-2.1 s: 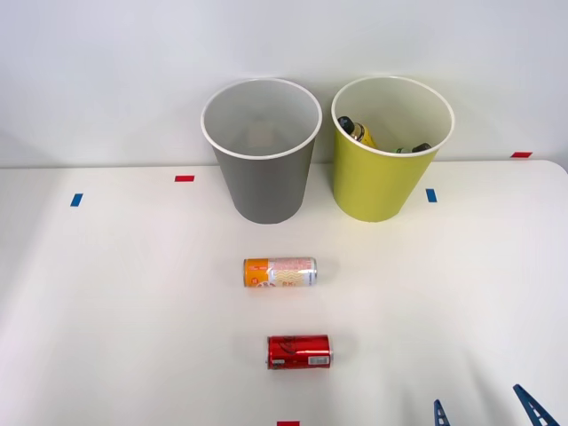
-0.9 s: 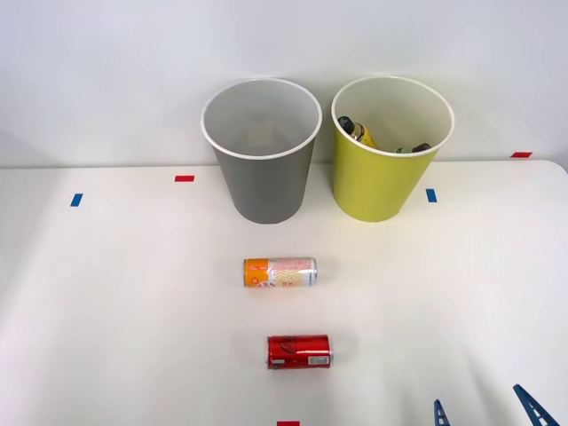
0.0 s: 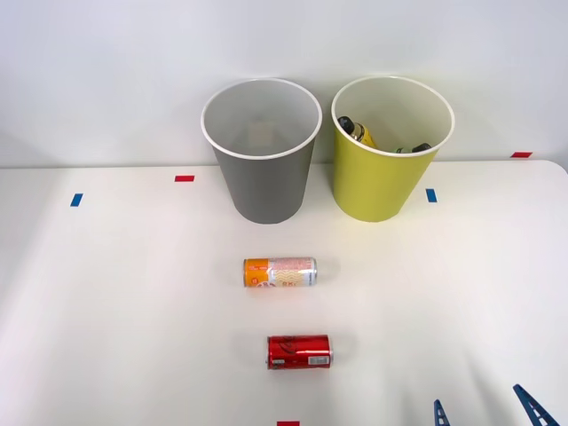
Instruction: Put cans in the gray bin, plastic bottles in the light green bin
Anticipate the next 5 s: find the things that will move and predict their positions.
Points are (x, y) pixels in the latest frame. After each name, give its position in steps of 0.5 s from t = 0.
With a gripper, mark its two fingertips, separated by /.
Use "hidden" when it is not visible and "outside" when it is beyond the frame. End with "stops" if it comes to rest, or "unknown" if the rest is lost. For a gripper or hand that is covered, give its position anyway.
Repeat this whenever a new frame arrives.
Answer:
robot's right gripper: (441, 405)/(515, 391) (441, 405)/(515, 391) (441, 405)/(515, 391) (441, 405)/(515, 391) (441, 405)/(515, 391) (441, 405)/(515, 391) (433, 401)/(505, 384) (417, 382)/(480, 356) (415, 413)/(472, 376) (386, 406)/(427, 350) (377, 423)/(410, 360)

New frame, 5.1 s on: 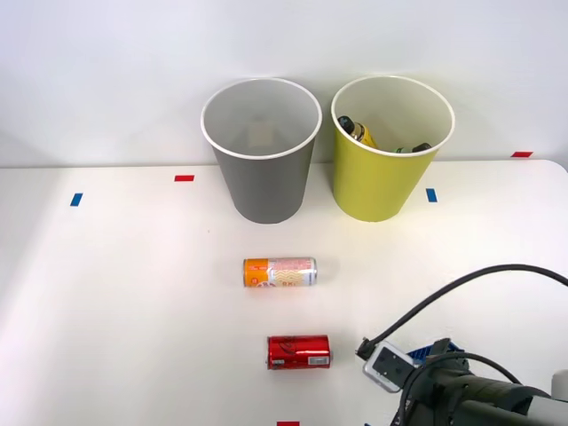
red cola can: (300, 352) (300, 352) (300, 352) (300, 352) (300, 352) (300, 352) (300, 352) (300, 352) (300, 352) (299, 346) (289, 327)
robot's right gripper: (372, 424)/(405, 363) (317, 424)/(347, 354) (314, 408)/(329, 337) (308, 402)/(319, 332) (288, 385)/(297, 320) (295, 381)/(294, 316) (280, 376)/(282, 314) (285, 370)/(285, 310) (284, 371)/(284, 316) (282, 350)/(282, 341) (270, 330)/(270, 329)

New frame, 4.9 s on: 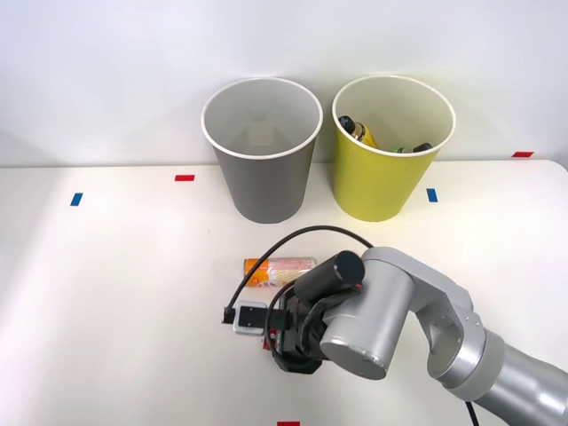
red cola can: (296, 336) (273, 303) (251, 267) (243, 217) (247, 169) (244, 115) (256, 87) (256, 75) (253, 70) hidden hidden
robot's right gripper: (275, 338)/(275, 337) (251, 308)/(251, 306) (230, 258)/(231, 257) (224, 201)/(225, 200) (229, 147)/(230, 146) (230, 89)/(231, 89) (245, 61)/(246, 61) (244, 51)/(245, 51) (228, 51)/(254, 45) (215, 57)/(272, 39) (249, 79)/(307, 62)

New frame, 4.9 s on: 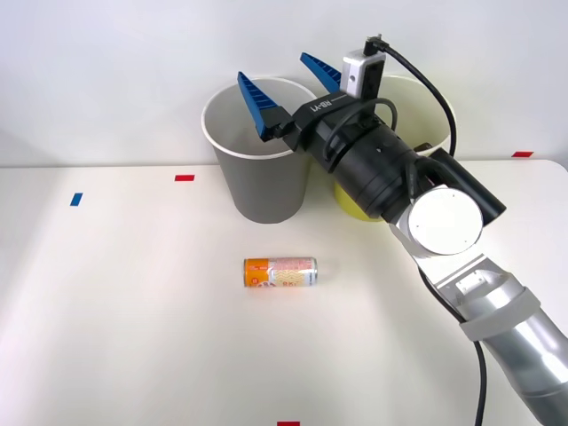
robot's right gripper: (244, 76)/(302, 59) (304, 104)/(362, 93) (369, 137)/(430, 137) (419, 188)/(487, 188) (434, 211)/(506, 213) (441, 240)/(519, 241) (448, 264)/(528, 261) (448, 289)/(518, 290) (454, 320)/(516, 325) (446, 349)/(512, 347) (430, 374)/(499, 368)

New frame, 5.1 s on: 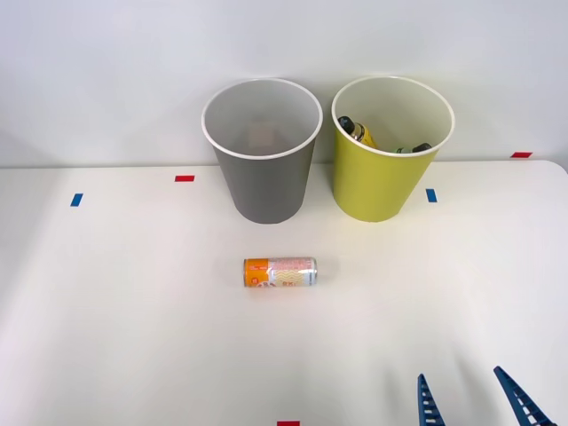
robot's right gripper: (427, 377)/(497, 370) (415, 401)/(487, 390) stops

